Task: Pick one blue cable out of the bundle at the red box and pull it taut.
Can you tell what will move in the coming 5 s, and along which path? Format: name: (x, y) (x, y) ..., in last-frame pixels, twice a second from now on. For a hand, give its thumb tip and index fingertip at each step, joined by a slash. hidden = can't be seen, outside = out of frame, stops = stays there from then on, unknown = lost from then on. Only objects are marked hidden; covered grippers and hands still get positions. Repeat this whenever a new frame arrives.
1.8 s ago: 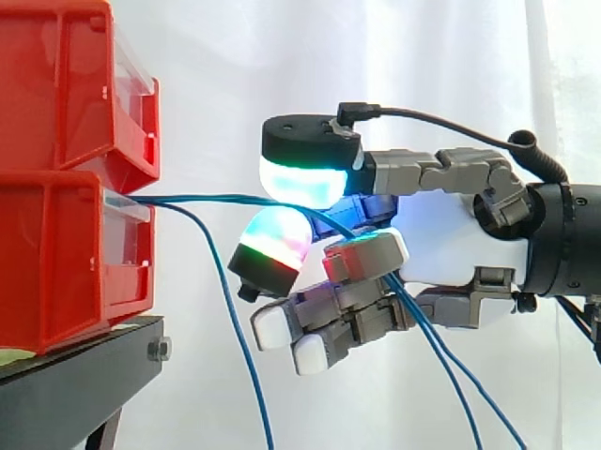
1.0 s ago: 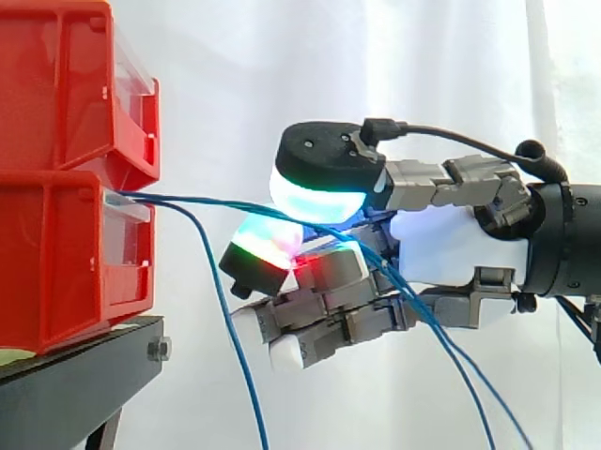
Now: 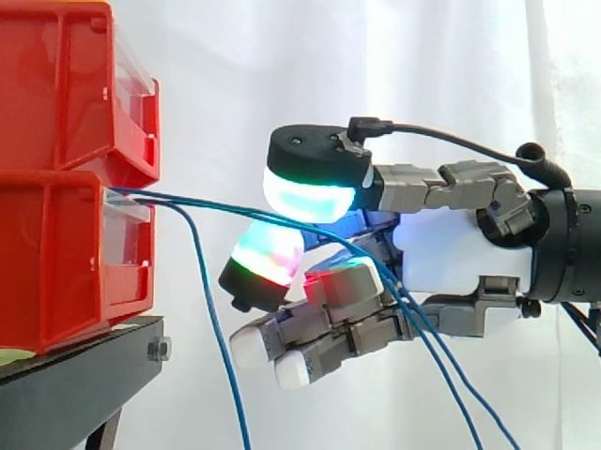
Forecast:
blue cable: (342, 242) (340, 238) (337, 235) (336, 233) (335, 235) (335, 235) (335, 235) (336, 235) (342, 226) (350, 211) (351, 197)
blue cable: (357, 249) (357, 248) (357, 246) (357, 245) (358, 243) (319, 275) (229, 298) (194, 303) (201, 300) (205, 299) (206, 299)
five-fingered robot hand: (289, 214)/(281, 224) (298, 221)/(285, 223) (307, 228)/(289, 223) (307, 229)/(292, 223) (296, 219)/(293, 224) (317, 251)/(292, 221) (300, 213)/(290, 219) (289, 203)/(290, 219) (293, 203)/(294, 209) (302, 191)/(303, 196) (300, 169)/(302, 182)

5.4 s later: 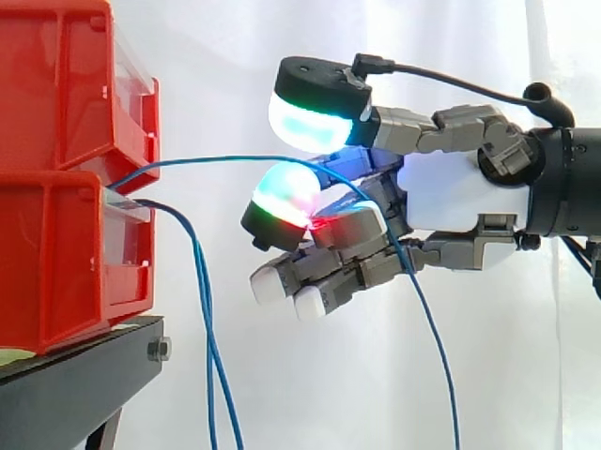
blue cable: (349, 185) (353, 187) (357, 188) (355, 189) (353, 190) (358, 190) (367, 189) (375, 189) (374, 187) (366, 184) (368, 185)
five-fingered robot hand: (292, 143)/(296, 168) (293, 144)/(295, 167) (293, 144)/(295, 167) (291, 152)/(293, 168) (293, 159)/(291, 169) (292, 158)/(293, 169) (291, 156)/(296, 170) (290, 155)/(298, 171) (290, 149)/(300, 171) (291, 140)/(301, 170) (292, 147)/(301, 170)

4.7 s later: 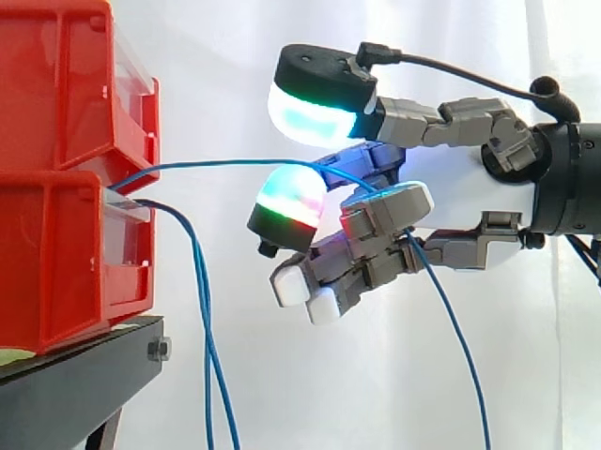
blue cable: (362, 183) (372, 186) (375, 189) (375, 189) (378, 189) (381, 189) (373, 188) (372, 188) (374, 188) (375, 188) (387, 188)
five-fingered robot hand: (292, 137)/(301, 170) (291, 153)/(300, 171) (289, 161)/(293, 173) (289, 163)/(287, 174) (289, 163)/(286, 174) (289, 164)/(285, 174) (294, 161)/(285, 174) (297, 154)/(287, 172) (292, 164)/(288, 174) (292, 167)/(288, 174) (309, 171)/(305, 177)

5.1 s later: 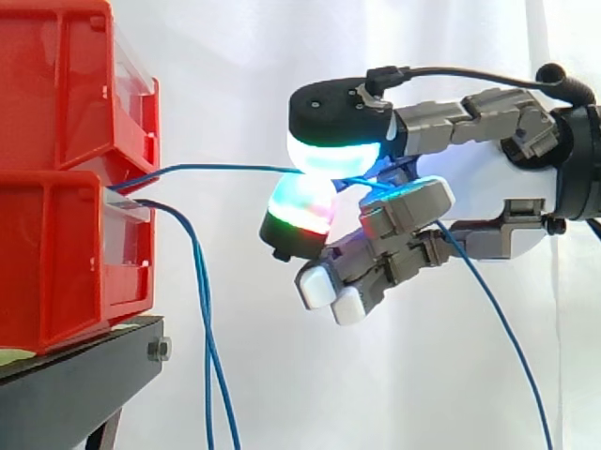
blue cable: (390, 188) (396, 177) (349, 165) (353, 164) (370, 159) (359, 150) (366, 144) (364, 144) (367, 145) (374, 135) (380, 115)
five-fingered robot hand: (314, 172)/(309, 177) (354, 163)/(348, 169) (358, 179)/(326, 155) (361, 167)/(326, 151) (362, 146)/(330, 147) (363, 149)/(338, 139) (365, 138)/(340, 132) (366, 140)/(346, 138) (367, 139)/(346, 138) (365, 124)/(344, 125) (366, 102)/(344, 105)

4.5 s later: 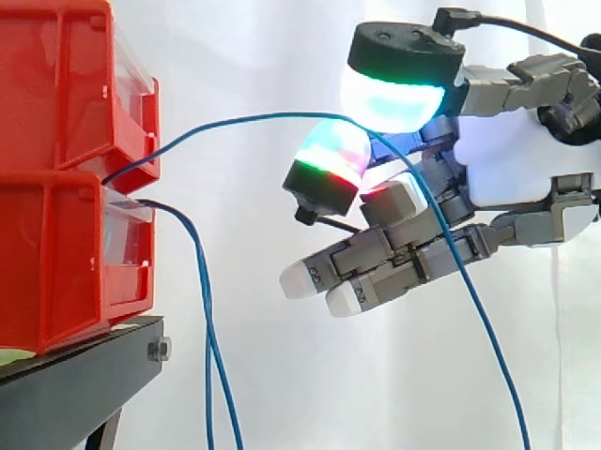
blue cable: (374, 135) (380, 115) (387, 96) (401, 102) (383, 94) (377, 96) (357, 93) (361, 96) (390, 103) (398, 114) (392, 127)
five-fingered robot hand: (365, 124)/(344, 125) (366, 102)/(344, 105) (366, 81)/(344, 85) (375, 86)/(354, 92) (376, 83)/(358, 94) (378, 82)/(358, 97) (378, 82)/(359, 97) (378, 85)/(361, 99) (378, 91)/(367, 101) (380, 104)/(371, 111) (383, 122)/(375, 127)

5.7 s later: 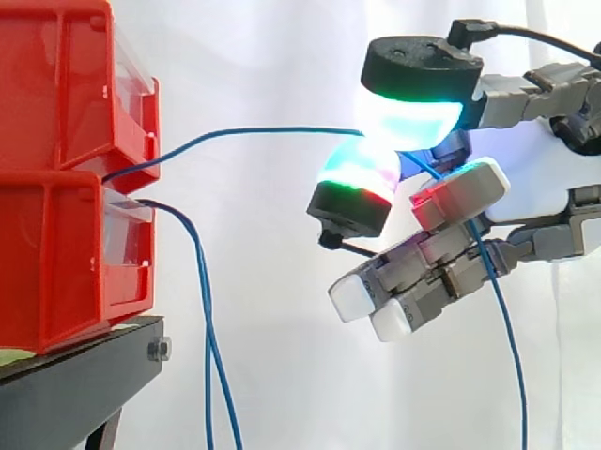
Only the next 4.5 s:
blue cable: (382, 141) (380, 140) (379, 135) (376, 129) (385, 130) (388, 134) (403, 144) (394, 179) (383, 196) (381, 204)
five-fingered robot hand: (382, 141)/(371, 143) (383, 140)/(371, 142) (387, 139)/(374, 139) (379, 124)/(377, 137) (373, 116)/(377, 137) (370, 124)/(376, 139) (376, 135)/(377, 145) (383, 174)/(382, 182) (388, 202)/(378, 197) (389, 214)/(379, 205)

